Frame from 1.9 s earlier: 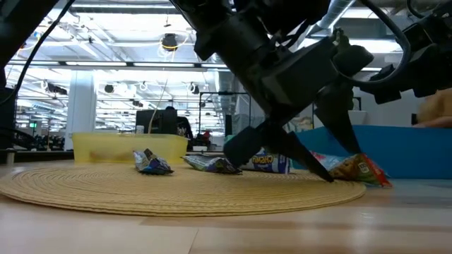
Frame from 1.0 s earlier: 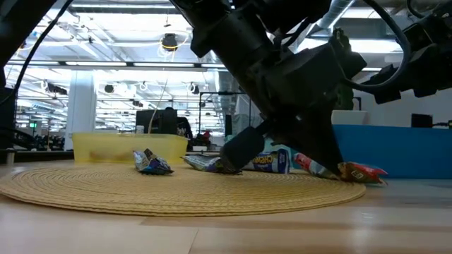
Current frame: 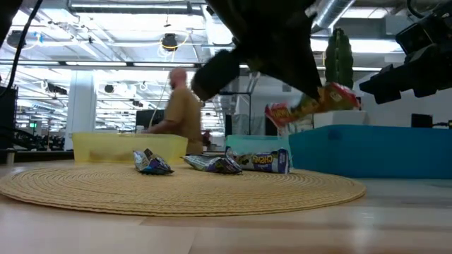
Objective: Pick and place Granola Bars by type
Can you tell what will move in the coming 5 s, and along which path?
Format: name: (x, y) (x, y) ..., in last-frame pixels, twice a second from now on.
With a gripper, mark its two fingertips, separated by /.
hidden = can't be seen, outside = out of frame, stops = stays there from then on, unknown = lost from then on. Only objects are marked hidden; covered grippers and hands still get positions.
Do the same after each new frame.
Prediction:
red and orange granola bar: (313, 106) (273, 119) (227, 123) (188, 114) (174, 109) (165, 106) (159, 107) (159, 125) (160, 144) (160, 147) (160, 150)
left gripper: (317, 99)/(321, 91) (278, 115)/(282, 109) (237, 119)/(241, 114) (198, 109)/(202, 106) (183, 104)/(187, 101) (173, 100)/(178, 98) (166, 101)/(171, 99) (164, 120)/(170, 118) (163, 140)/(169, 138) (162, 141)/(172, 138) (159, 143)/(176, 139)

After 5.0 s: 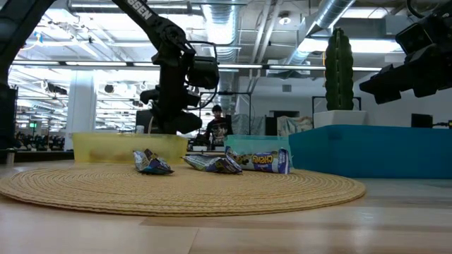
left gripper: (159, 143)/(176, 139) (169, 115)/(181, 111) (179, 87)/(187, 84) (152, 91)/(162, 88) (101, 115)/(118, 115) (63, 129)/(84, 128) (82, 98)/(96, 93) (91, 70)/(99, 64) (87, 48)/(95, 44) (94, 44)/(102, 40) (104, 55)/(111, 50)

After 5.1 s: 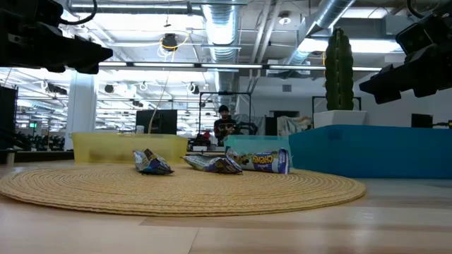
right gripper: (359, 85)/(363, 89) (359, 85)/(363, 89) (359, 85)/(363, 89) (334, 66)/(335, 74) (309, 48)/(308, 59) (270, 61)/(272, 69) (239, 91)/(248, 96) (246, 134)/(257, 135) (250, 157)/(261, 155) (254, 163)/(263, 159) (258, 163)/(263, 160)

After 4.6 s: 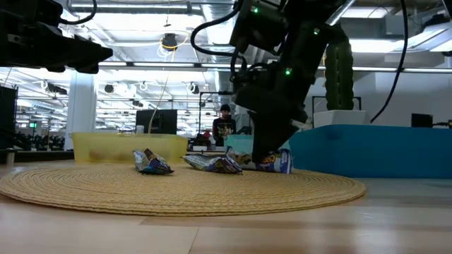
purple Chewy granola bar: (261, 161) (260, 160) (253, 155) (245, 113) (260, 77) (291, 73) (322, 69) (355, 74) (383, 78) hidden hidden
right gripper: (255, 163)/(263, 159) (259, 164)/(263, 160) (254, 159)/(258, 155) (246, 114)/(250, 111) (260, 76)/(264, 75) (291, 72)/(295, 71) (322, 68)/(326, 67) (354, 74)/(358, 71) (382, 84)/(386, 82) (391, 124)/(395, 122) (394, 149)/(401, 146)

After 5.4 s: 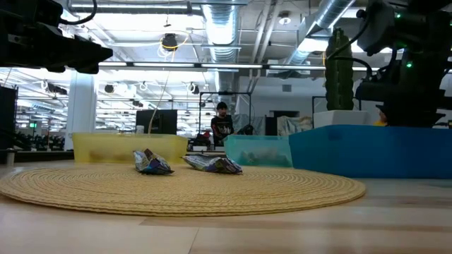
silver and blue granola bar: (213, 164) (213, 164) (213, 164) (213, 164) (213, 164) (213, 164) (213, 164) (211, 164) (209, 164) (210, 164) (206, 150)
right gripper: (392, 150)/(404, 147) (364, 126)/(380, 127) (319, 73)/(327, 81) (284, 32)/(286, 43) (242, 59)/(248, 68) (211, 95)/(222, 101) (209, 130)/(224, 133) (205, 156)/(225, 156) (202, 166)/(221, 163) (203, 169)/(213, 164) (198, 150)/(204, 147)

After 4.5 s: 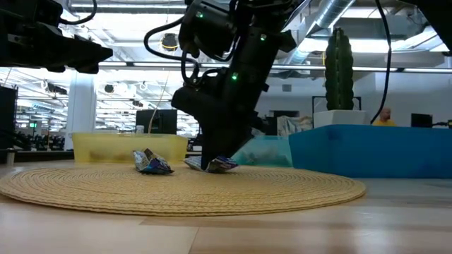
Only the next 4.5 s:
silver and blue granola bar: (210, 164) (206, 150) (226, 103) (250, 80) (279, 72) (316, 90) (353, 107) hidden hidden hidden
right gripper: (203, 169)/(213, 164) (198, 150)/(204, 147) (220, 103)/(225, 101) (244, 80)/(249, 78) (273, 73)/(278, 71) (310, 91)/(315, 89) (346, 109)/(351, 106) (366, 138)/(371, 135) (372, 153)/(379, 150) (370, 157)/(382, 154)

